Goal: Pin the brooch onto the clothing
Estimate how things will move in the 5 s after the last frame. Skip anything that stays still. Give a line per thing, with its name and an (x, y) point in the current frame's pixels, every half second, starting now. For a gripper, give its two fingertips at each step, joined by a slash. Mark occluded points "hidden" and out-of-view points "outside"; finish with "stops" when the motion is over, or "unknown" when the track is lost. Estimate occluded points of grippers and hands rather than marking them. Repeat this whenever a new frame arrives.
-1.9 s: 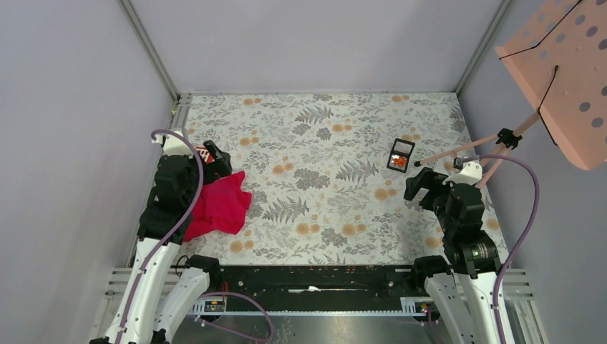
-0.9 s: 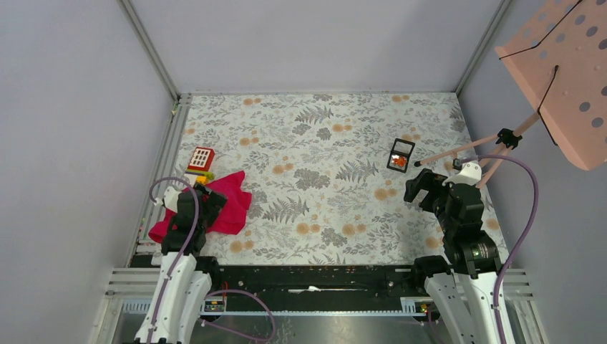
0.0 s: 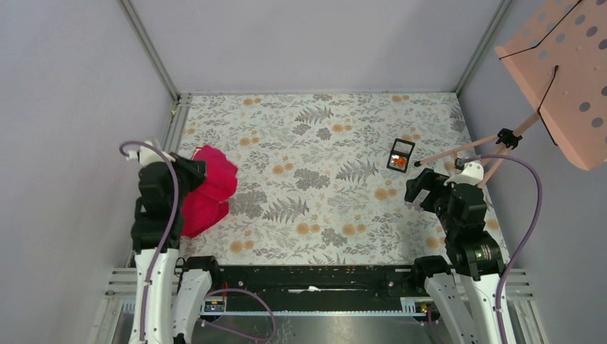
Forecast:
red t-shirt: (204, 193) (250, 160) (293, 185) (302, 213) (302, 212) (301, 212) (303, 209) (307, 197) (313, 169) (309, 171) (305, 151)
robot's left gripper: (204, 161)/(204, 161) (228, 116)/(229, 116) (293, 161)/(296, 162) (257, 200)/(281, 198) (272, 209)/(283, 207) (276, 211)/(284, 209) (285, 207)/(285, 207) (252, 160)/(252, 160) (223, 126)/(223, 126) (231, 107)/(231, 107) (232, 94)/(233, 94)
robot's right gripper: (409, 181)/(436, 188) (405, 180)/(431, 187) (400, 182)/(426, 188) (372, 194)/(389, 199) (341, 215)/(352, 218) (333, 218)/(342, 220) (335, 219)/(336, 220) (359, 162)/(359, 162) (394, 126)/(394, 126) (388, 102)/(388, 102) (380, 87)/(380, 87)

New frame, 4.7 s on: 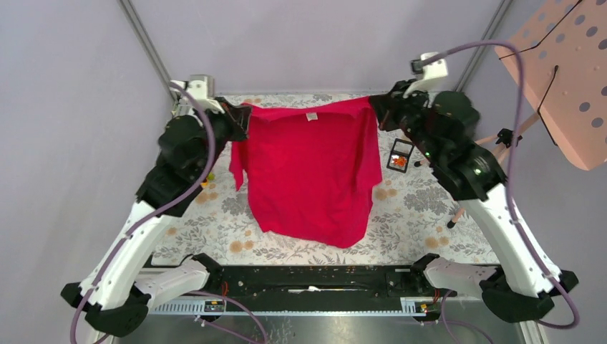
red t-shirt: (308, 171) (304, 141) (296, 187) (302, 176) (305, 190) stops
robot's left gripper: (247, 105)/(247, 105) (214, 93)/(214, 93) (176, 116)/(176, 117) (231, 63)/(231, 63) (241, 110)/(265, 103) (227, 146)/(250, 135) (219, 158)/(233, 150) (224, 152)/(232, 147) (227, 149)/(227, 149) (202, 120)/(206, 117) (196, 128)/(215, 114)
robot's right gripper: (373, 95)/(373, 95) (395, 91)/(395, 91) (419, 111)/(419, 111) (355, 59)/(355, 59) (330, 108)/(352, 100) (343, 139)/(366, 135) (354, 179)/(376, 178) (356, 183)/(378, 182) (356, 183)/(378, 182) (354, 184)/(377, 183) (357, 175)/(382, 176)

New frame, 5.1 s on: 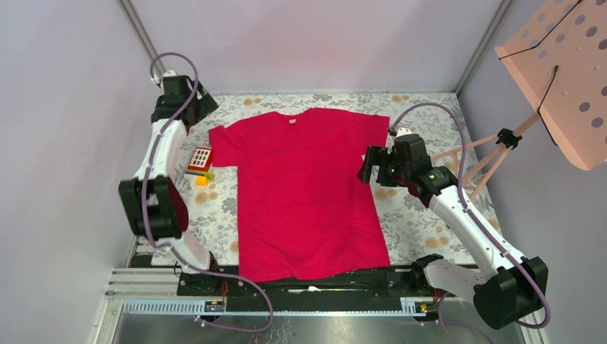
robot's left gripper: (193, 121)/(213, 106) (196, 126)/(220, 115) (199, 152)/(223, 141) (190, 151)/(216, 141) (185, 154)/(210, 142) stops
robot's right gripper: (359, 175)/(383, 177) (372, 177)/(398, 180) (380, 170)/(406, 176) (390, 161)/(407, 165) (397, 161)/(410, 165) (397, 162)/(406, 164) (397, 164)/(405, 166) (397, 164)/(401, 165) (398, 164)/(399, 164) (398, 161)/(398, 161) (397, 159)/(397, 159)

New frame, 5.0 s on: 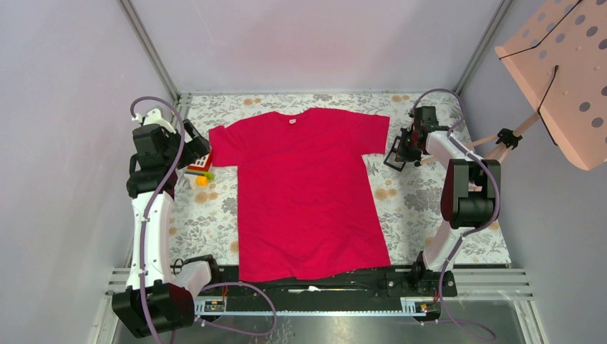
orange and gold leaf brooch: (398, 158) (398, 155) (357, 162) (326, 160) (312, 163) (307, 168) (306, 172) (301, 173) hidden hidden hidden
robot's left gripper: (183, 154)/(207, 142) (185, 153)/(209, 141) (223, 164)/(243, 155) (276, 170)/(285, 168) (293, 165)/(294, 164) (300, 171)/(300, 171) (301, 170)/(301, 170) (298, 175)/(298, 175) (293, 179)/(294, 180) (302, 187)/(303, 187) (303, 188)/(304, 189)
robot's right gripper: (397, 160)/(397, 160) (398, 156)/(398, 156) (359, 165)/(359, 165) (327, 165)/(327, 165) (315, 169)/(315, 169) (312, 173)/(312, 173) (311, 178)/(311, 178) (311, 177)/(318, 171) (315, 165)/(325, 167) (311, 174)/(321, 180) (306, 182)/(314, 186)

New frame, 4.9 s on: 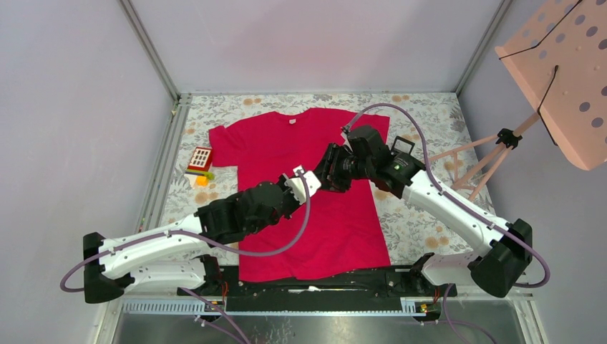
orange and gold leaf brooch: hidden hidden hidden (309, 175) (310, 170) (309, 174) (308, 176) (308, 177) (307, 183) (306, 205) (304, 217)
robot's left gripper: (303, 188)/(303, 188) (304, 190)/(304, 190) (301, 187)/(308, 197) (282, 177)/(309, 193) (290, 169)/(302, 173) (302, 167)/(305, 168) (304, 170)/(304, 170) (302, 171)/(303, 171) (300, 176)/(300, 176) (303, 197)/(303, 198) (303, 210)/(304, 210)
robot's right gripper: (306, 181)/(315, 186) (303, 181)/(308, 184) (305, 182)/(305, 182) (316, 172)/(316, 172) (319, 159)/(319, 159) (314, 169)/(314, 169) (313, 170)/(313, 170) (313, 170)/(313, 170) (317, 174)/(323, 169) (326, 190)/(334, 179) (319, 210)/(324, 200)

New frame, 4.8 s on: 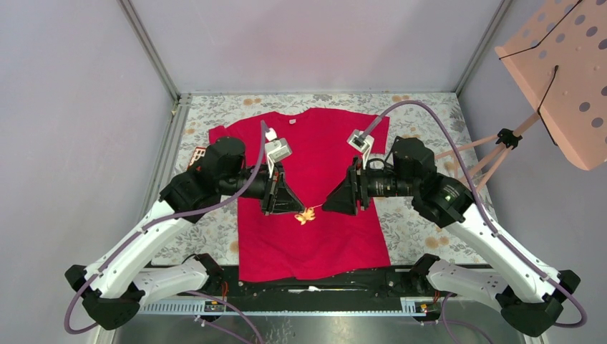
orange and gold leaf brooch: (305, 216) (303, 219) (305, 206) (306, 204) (306, 202) (308, 191) (311, 172) (313, 159) (313, 156) (307, 154) (310, 177)
robot's left gripper: (304, 207)/(305, 207) (302, 210)/(302, 210) (305, 198)/(305, 198) (305, 196)/(306, 196) (306, 192)/(307, 193) (307, 192)/(307, 193) (292, 171)/(306, 181) (302, 160)/(306, 162) (310, 160)/(311, 161) (308, 163)/(308, 163) (309, 182)/(309, 182)
robot's right gripper: (322, 206)/(327, 197) (320, 211)/(325, 202) (320, 201)/(322, 197) (316, 202)/(318, 198) (315, 202)/(317, 200) (313, 200)/(313, 200) (320, 176)/(320, 176) (318, 161)/(318, 161) (318, 160)/(318, 160) (322, 167)/(329, 164) (336, 177)/(352, 170)

